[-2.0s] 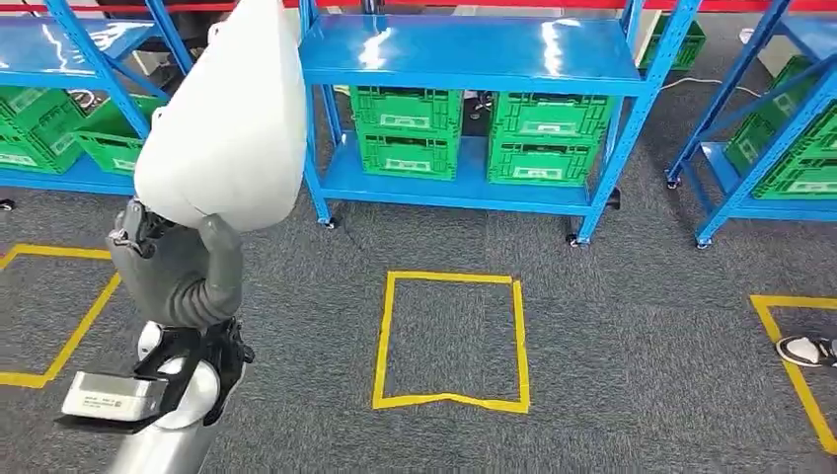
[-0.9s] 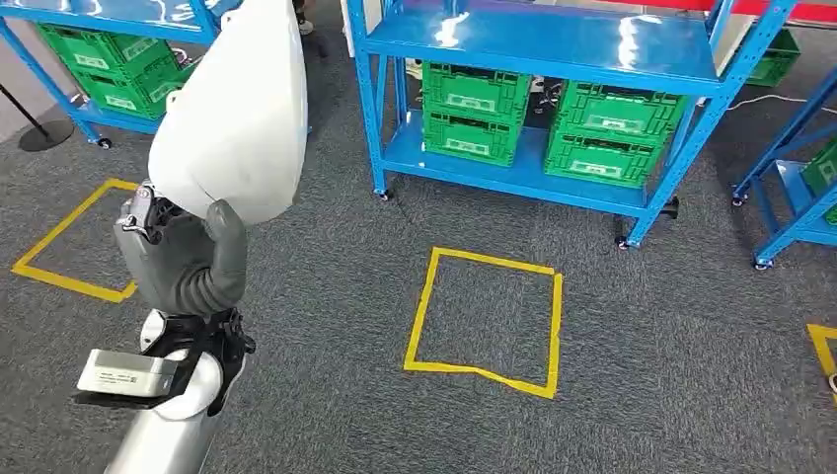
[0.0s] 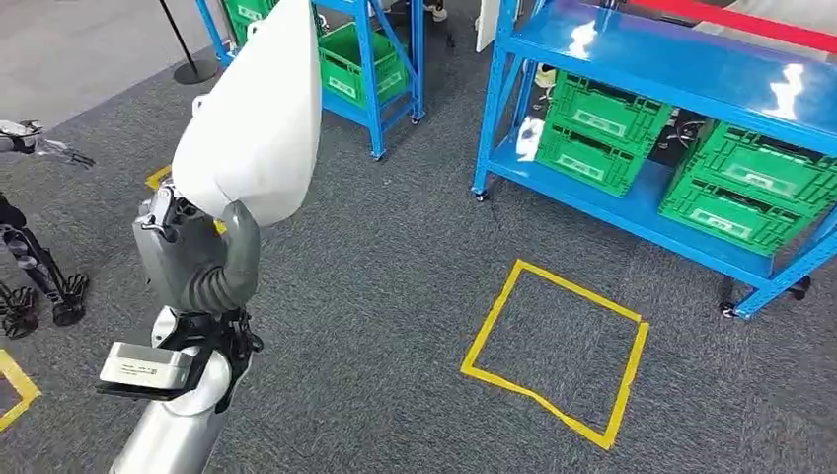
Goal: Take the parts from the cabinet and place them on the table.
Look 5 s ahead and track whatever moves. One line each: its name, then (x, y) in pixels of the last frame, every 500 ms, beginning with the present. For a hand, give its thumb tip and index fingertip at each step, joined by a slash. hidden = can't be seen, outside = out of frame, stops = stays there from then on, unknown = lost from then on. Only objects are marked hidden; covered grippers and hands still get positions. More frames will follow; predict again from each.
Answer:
white curved plastic part: (255, 124) (236, 145) (206, 168) (203, 178) (210, 173) (218, 169) (220, 171) (214, 179) (205, 179) (197, 179) (190, 178)
left robot hand: (234, 206)/(203, 178) (217, 228)/(182, 202) (193, 255)/(156, 233) (190, 264)/(154, 242) (196, 258)/(161, 236) (203, 253)/(167, 230) (206, 255)/(170, 232) (203, 266)/(166, 244) (195, 268)/(158, 247) (188, 269)/(150, 248) (183, 269)/(145, 247)

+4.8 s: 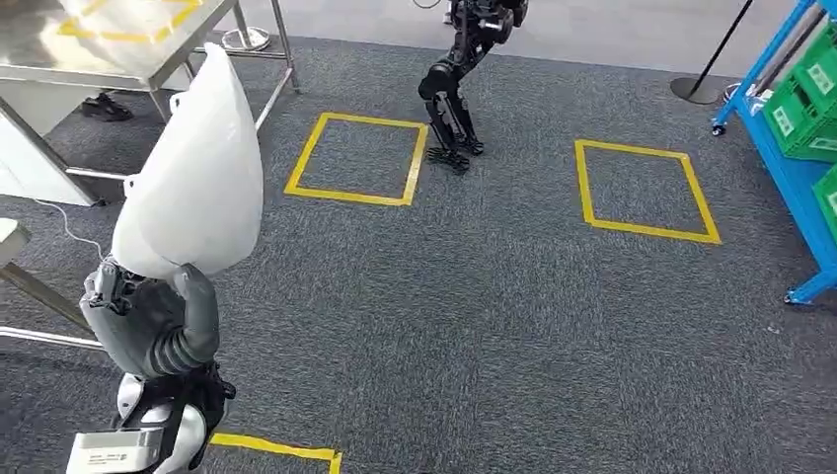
white curved plastic part: (192, 178) (187, 178) (188, 176) (189, 173) (191, 171) (201, 168) (210, 165) (209, 164) (206, 164) stops
left robot hand: (184, 268)/(146, 246) (180, 270)/(143, 247) (181, 267)/(143, 244) (181, 264)/(144, 241) (183, 261)/(147, 237) (190, 255)/(155, 232) (197, 249)/(163, 226) (196, 249)/(162, 226) (194, 248)/(160, 226) stops

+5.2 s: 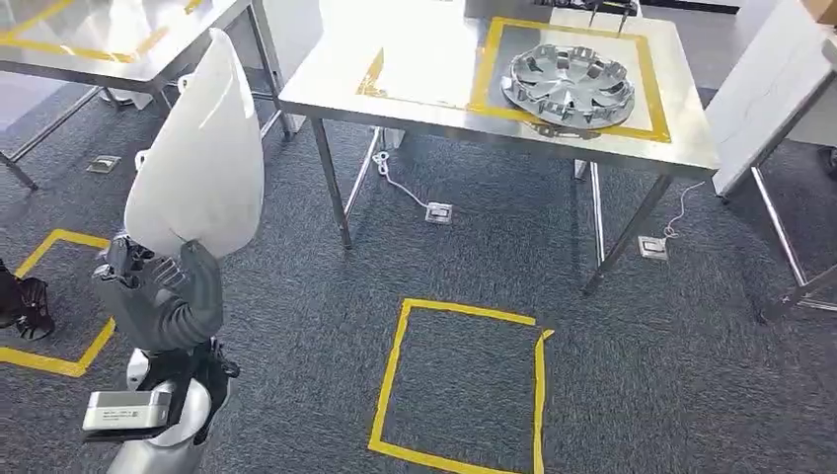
white curved plastic part: (199, 161) (196, 158) (195, 156) stops

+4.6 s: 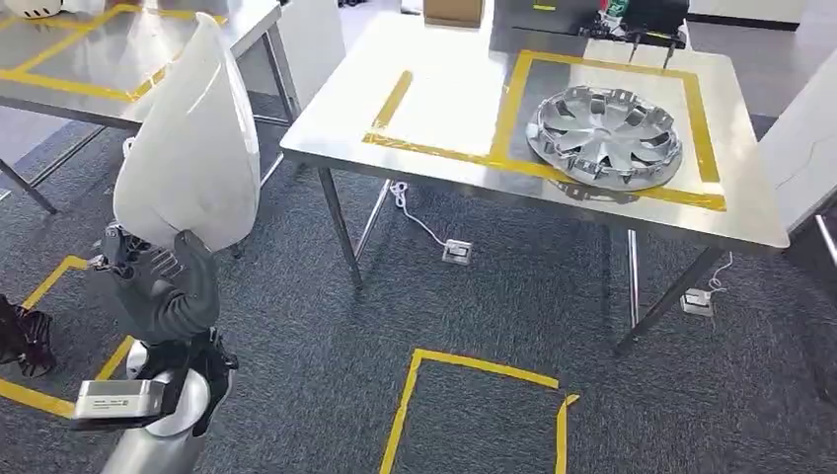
white curved plastic part: (190, 149) (190, 153) (190, 157) (203, 159) (220, 162) (254, 165) (290, 160) (319, 176) (366, 192) (393, 209) (385, 235)
left robot hand: (183, 234)/(149, 212) (183, 238)/(148, 216) (183, 242)/(148, 220) (194, 240)/(162, 218) (207, 233)/(182, 211) (237, 219)/(221, 196) (278, 174)/(263, 153) (319, 183)/(309, 159) (369, 202)/(367, 175) (398, 214)/(399, 181) (394, 223)/(391, 171)

